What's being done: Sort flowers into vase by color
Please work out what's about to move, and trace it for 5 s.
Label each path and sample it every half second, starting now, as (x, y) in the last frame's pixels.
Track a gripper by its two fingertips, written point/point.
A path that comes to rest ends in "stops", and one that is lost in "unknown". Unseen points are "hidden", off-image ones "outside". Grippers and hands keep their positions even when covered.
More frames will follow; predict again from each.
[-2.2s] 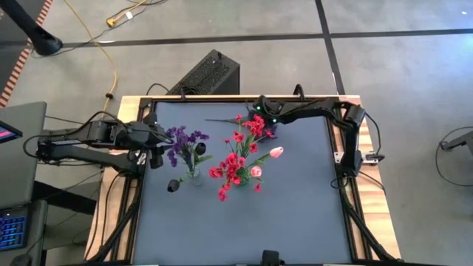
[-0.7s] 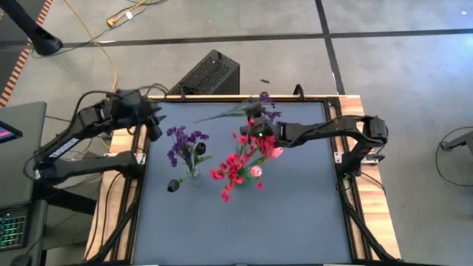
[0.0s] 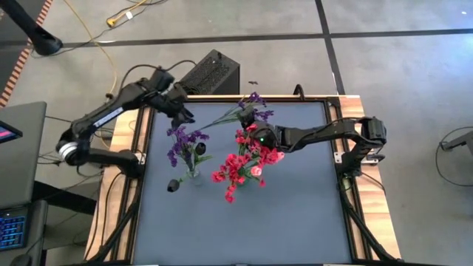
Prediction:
purple flower bunch: (242, 112) (242, 112) (242, 112) (241, 112) (240, 108) (236, 90) (203, 71) (164, 52) (136, 69) (124, 141) (120, 205)
robot's left gripper: (193, 117)/(194, 122) (206, 128)/(205, 132) (206, 128)/(206, 131) (206, 129)/(206, 129) (207, 127)/(207, 128) (207, 115)/(207, 115) (193, 86)/(193, 86) (163, 71)/(163, 71) (151, 112)/(151, 112) (151, 170)/(151, 170) (153, 205)/(153, 205)
robot's right gripper: (240, 115)/(239, 115) (240, 115)/(239, 115) (240, 116)/(239, 115) (240, 116)/(239, 115) (239, 118)/(238, 116) (245, 117)/(243, 108) (267, 110)/(268, 100) (278, 117)/(283, 107) stops

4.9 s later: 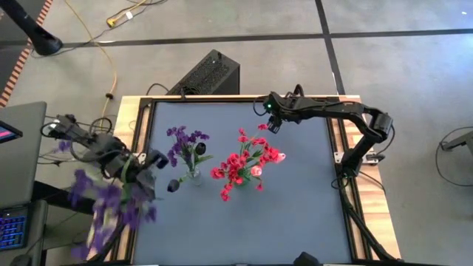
purple flower bunch: (115, 198) (143, 235) (163, 249) (177, 249) (192, 248) (163, 238) (130, 162) (113, 104) (129, 85) (156, 87) (177, 96)
robot's left gripper: (153, 198)/(153, 198) (166, 224)/(166, 224) (170, 239)/(170, 239) (188, 221)/(188, 221) (183, 220)/(183, 220) (157, 219)/(157, 219) (149, 165)/(149, 165) (147, 136)/(147, 137) (155, 132)/(155, 132) (171, 133)/(171, 133) (184, 141)/(184, 141)
robot's right gripper: (275, 118)/(281, 109) (273, 118)/(279, 110) (273, 118)/(279, 110) (272, 119)/(279, 110) (271, 118)/(278, 110) (271, 119)/(277, 110) (270, 118)/(276, 110) (268, 117)/(275, 109) (268, 118)/(274, 110) (266, 122)/(272, 113) (265, 123)/(271, 114)

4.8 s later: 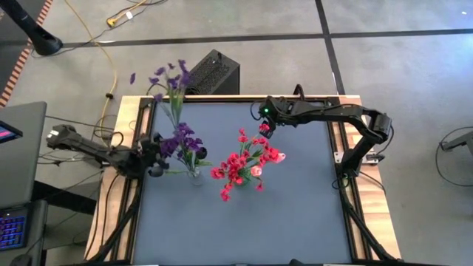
purple flower bunch: (171, 92) (186, 103) (197, 116) (204, 126) (210, 133) (214, 139) (212, 137) (205, 131) (200, 130) (194, 129) (190, 128)
robot's left gripper: (181, 138)/(181, 138) (190, 146)/(190, 146) (194, 153)/(194, 153) (196, 158)/(196, 158) (198, 163)/(198, 163) (198, 165)/(198, 165) (197, 165)/(197, 165) (196, 164)/(196, 168) (196, 165)/(196, 171) (195, 165)/(195, 171) (190, 163)/(191, 169)

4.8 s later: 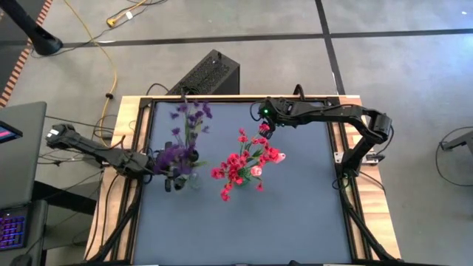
robot's left gripper: (192, 163)/(192, 170) (190, 163)/(190, 170) (187, 162)/(187, 169) (184, 170)/(184, 176) (164, 169)/(164, 175) (156, 143)/(157, 149) (151, 135)/(151, 141) (160, 140)/(160, 146) (175, 151)/(175, 156) (182, 157)/(182, 163) (184, 170)/(182, 177)
robot's right gripper: (265, 123)/(271, 114) (264, 123)/(270, 114) (264, 123)/(270, 114) (264, 123)/(270, 114) (266, 124)/(272, 115) (272, 122)/(278, 112) (278, 127)/(283, 118) (282, 140)/(282, 139) (282, 147)/(282, 147) stops

